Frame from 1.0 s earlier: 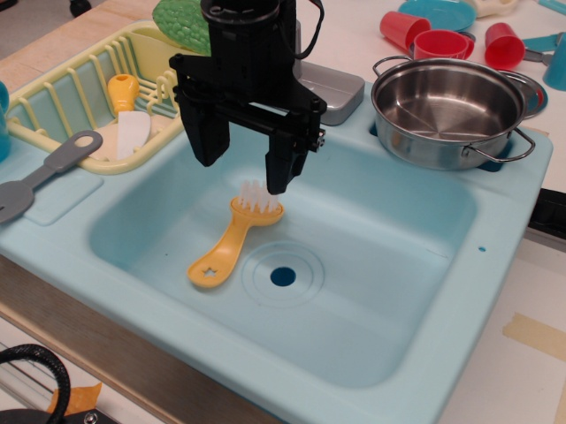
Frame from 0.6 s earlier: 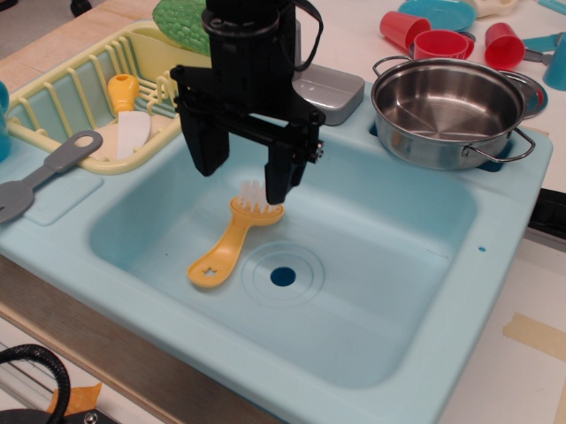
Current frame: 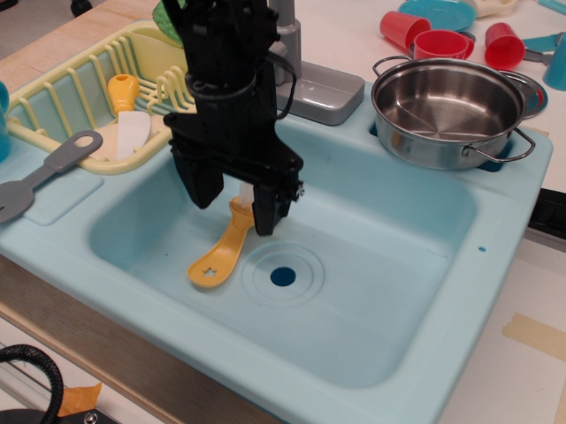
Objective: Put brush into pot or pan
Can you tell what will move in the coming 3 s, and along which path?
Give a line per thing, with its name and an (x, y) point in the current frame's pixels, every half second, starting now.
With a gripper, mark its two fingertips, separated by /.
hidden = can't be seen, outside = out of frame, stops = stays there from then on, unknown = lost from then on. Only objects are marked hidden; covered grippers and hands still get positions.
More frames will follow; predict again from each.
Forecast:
yellow dish brush: (235, 235) (236, 235) (239, 233) (244, 208) (269, 159) (335, 105) (412, 58)
black robot gripper: (206, 205)/(264, 233) (213, 229)/(266, 256) (226, 223)/(271, 244) (234, 200)/(278, 222) (263, 154)/(309, 176) (329, 103)/(375, 126) (403, 60)/(448, 84)

